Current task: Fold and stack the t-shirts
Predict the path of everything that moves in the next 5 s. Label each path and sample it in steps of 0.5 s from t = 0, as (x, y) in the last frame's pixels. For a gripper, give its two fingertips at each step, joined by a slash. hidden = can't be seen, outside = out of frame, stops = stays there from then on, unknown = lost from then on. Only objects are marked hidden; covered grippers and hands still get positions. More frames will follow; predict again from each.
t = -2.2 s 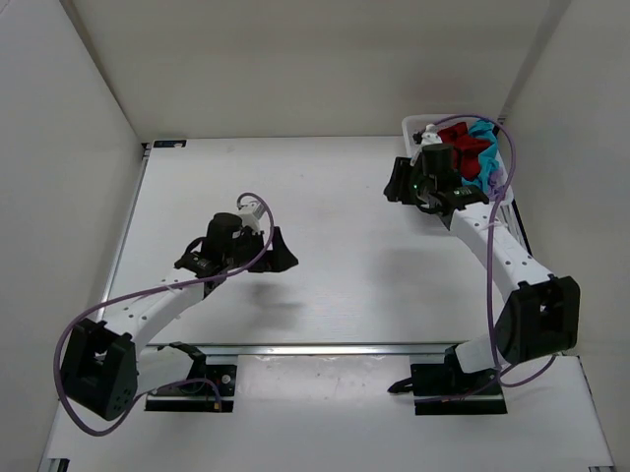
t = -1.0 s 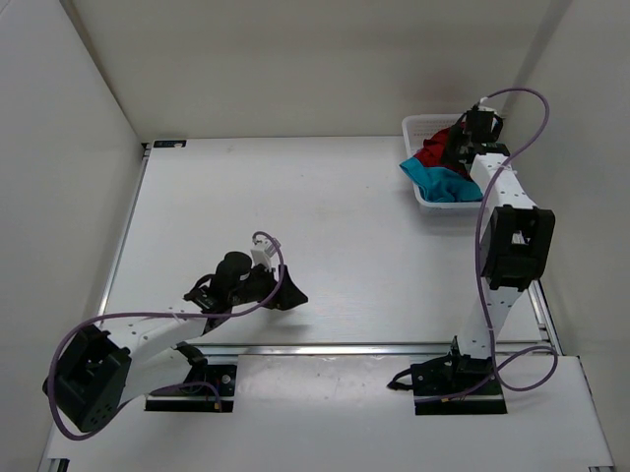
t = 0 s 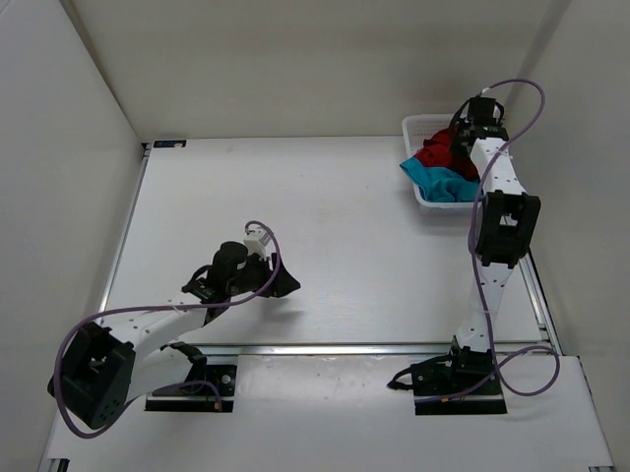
red t-shirt: (449, 154) (423, 95) (352, 241) (350, 255) (354, 232) (354, 222) (354, 222) (344, 223) (330, 220) (334, 221) (346, 254)
teal t-shirt: (451, 176) (452, 172) (467, 165) (462, 166) (457, 168) stops
robot's left gripper: (285, 282)/(300, 284) (283, 262)/(297, 261) (239, 238)/(251, 230) (254, 270)/(269, 261) (282, 276)/(305, 280) (318, 245)/(348, 256) (333, 214)/(360, 224) (344, 219)/(345, 220) (289, 194)/(289, 194) (268, 183)/(271, 183) (251, 244)/(262, 238)
robot's right gripper: (455, 150)/(455, 150) (437, 39)/(437, 39) (392, 77)/(392, 77) (361, 209)/(361, 209) (358, 146)/(372, 148) (390, 268)/(392, 269) (382, 279)/(393, 282) (387, 280)/(387, 280) (401, 255)/(401, 255) (414, 178)/(414, 178) (404, 209)/(404, 209)

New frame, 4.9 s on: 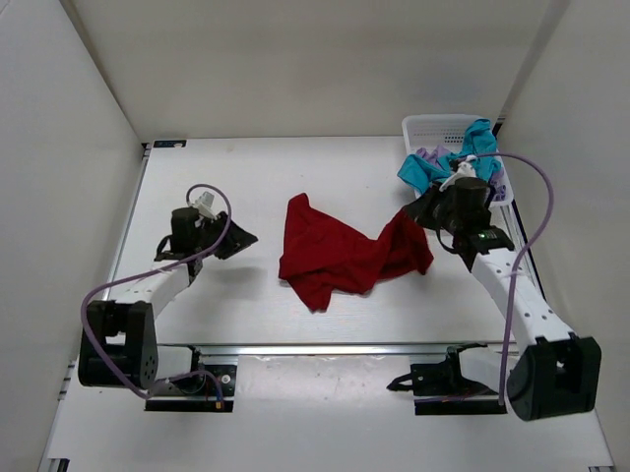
red t-shirt: (346, 254) (344, 255) (339, 256) (337, 256) (334, 257) (324, 258) (322, 257) (321, 256) (321, 256) (321, 256) (326, 248)
robot's left gripper: (250, 243)/(258, 238) (302, 222)/(330, 231) (322, 231)/(343, 238) (330, 240)/(348, 246) (328, 240)/(331, 241) (312, 234)/(317, 235) (307, 251)/(325, 255) (319, 246)/(338, 252) (323, 253)/(327, 254) (322, 249)/(322, 249) (283, 208)/(283, 208)
robot's right gripper: (406, 207)/(406, 207) (401, 221)/(401, 221) (388, 271)/(388, 271) (386, 273)/(386, 273) (390, 273)/(390, 273) (389, 258)/(389, 258) (387, 245)/(387, 245) (384, 253)/(384, 253) (384, 256)/(384, 256) (382, 258)/(382, 258) (388, 233)/(388, 233)

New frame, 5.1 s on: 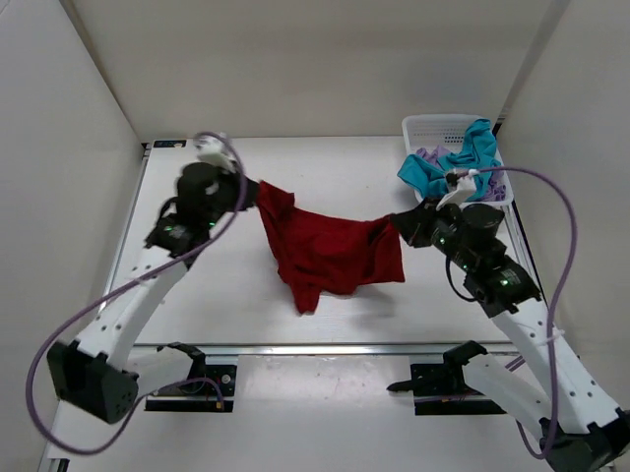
red t-shirt: (328, 246) (346, 243) (352, 224) (313, 173) (279, 204) (308, 214) (302, 220) (287, 234) stops
robot's left gripper: (258, 184)/(258, 184) (184, 136)/(185, 136) (190, 187)/(190, 187) (172, 114)/(172, 114) (186, 107)/(186, 107) (229, 99)/(230, 99) (186, 78)/(186, 78) (229, 126)/(230, 126) (206, 170)/(234, 158) (219, 271)/(228, 266) (213, 297)/(225, 284)
robot's right gripper: (392, 216)/(392, 216) (421, 139)/(421, 139) (406, 144)/(406, 144) (412, 52)/(412, 52) (384, 272)/(384, 272) (391, 275)/(391, 275) (393, 269)/(393, 269) (390, 274)/(390, 274) (385, 279)/(385, 279) (380, 286)/(380, 286) (377, 286)/(377, 286)

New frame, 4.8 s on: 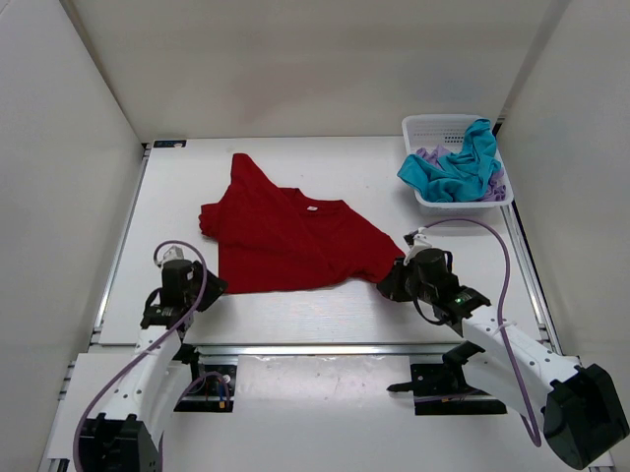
red t-shirt: (287, 237) (287, 237) (285, 236) (291, 250) (294, 255) (294, 255) (294, 255) (293, 211) (293, 200) (293, 234) (283, 172)
robot's left gripper: (215, 293)/(226, 282) (216, 296)/(226, 284) (222, 286)/(222, 286) (189, 231)/(189, 231) (206, 235)/(206, 235) (230, 243)/(230, 243) (233, 239)/(233, 239) (225, 155)/(225, 155) (148, 92)/(148, 92) (175, 150)/(175, 150) (193, 102)/(193, 102)
robot's right gripper: (378, 285)/(378, 285) (376, 284)/(376, 284) (376, 286)/(376, 286) (340, 317)/(350, 313) (388, 301)/(396, 302) (395, 318)/(404, 320) (391, 322)/(391, 322) (404, 184)/(404, 184) (440, 87)/(440, 87) (408, 99)/(408, 99) (405, 74)/(405, 74)

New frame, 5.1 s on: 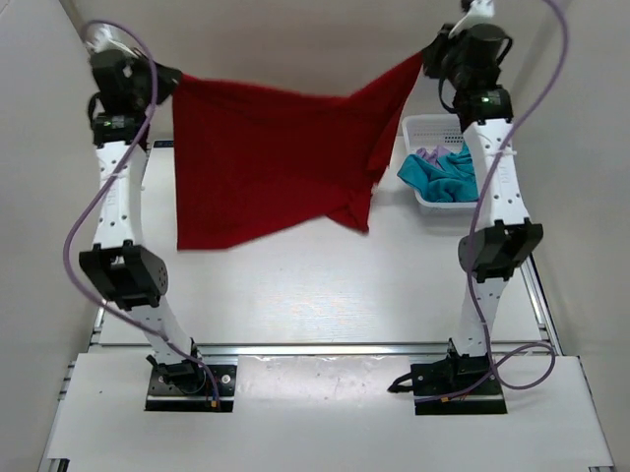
red t-shirt: (281, 155) (293, 114) (297, 203) (299, 230) (299, 225) (298, 216) (296, 212) stops
robot's left gripper: (175, 70)/(175, 70) (143, 89)/(143, 89) (176, 239)/(176, 239) (187, 270)/(187, 270) (182, 265)/(182, 265) (184, 254)/(184, 254) (181, 249)/(182, 247) (172, 231)/(173, 228) (173, 251)/(176, 241) (184, 281)/(190, 267) (189, 274)/(190, 270)
robot's right gripper: (422, 47)/(422, 47) (425, 45)/(425, 45) (408, 248)/(408, 248) (404, 287)/(404, 287) (392, 224)/(392, 224) (383, 191)/(383, 191) (383, 184)/(383, 184) (383, 181)/(383, 181) (383, 186)/(389, 187) (395, 238)/(403, 242) (393, 246)/(396, 247)

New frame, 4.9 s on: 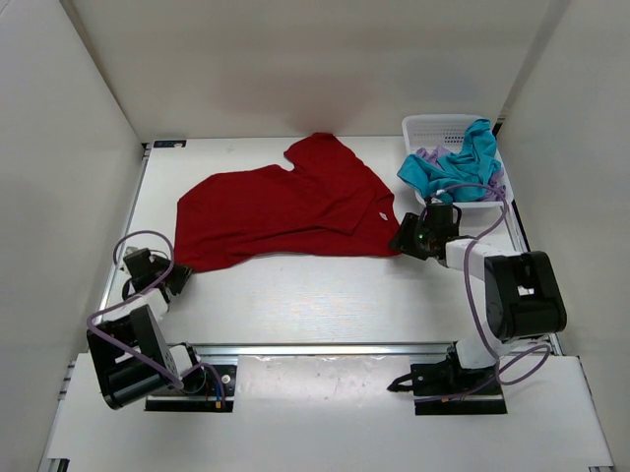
red t-shirt: (293, 207) (297, 209) (309, 228) (307, 236) (307, 236) (307, 236) (307, 236) (307, 236) (307, 236) (310, 243) (311, 247)
robot's left gripper: (187, 276)/(190, 267) (188, 261)/(188, 261) (189, 279)/(189, 279) (179, 276)/(191, 262) (207, 261)/(219, 252) (230, 273)/(241, 267) (227, 275)/(238, 270) (233, 275)/(243, 270) (275, 271)/(285, 270) (272, 291)/(283, 291) (218, 212)/(228, 204)
robot's right gripper: (390, 244)/(400, 248) (402, 250)/(402, 250) (419, 279)/(419, 279) (414, 277)/(423, 282) (375, 269)/(387, 272) (369, 268)/(374, 269) (358, 239)/(358, 239) (341, 220)/(348, 221) (346, 270)/(346, 270) (362, 292)/(362, 292) (363, 293)/(364, 293)

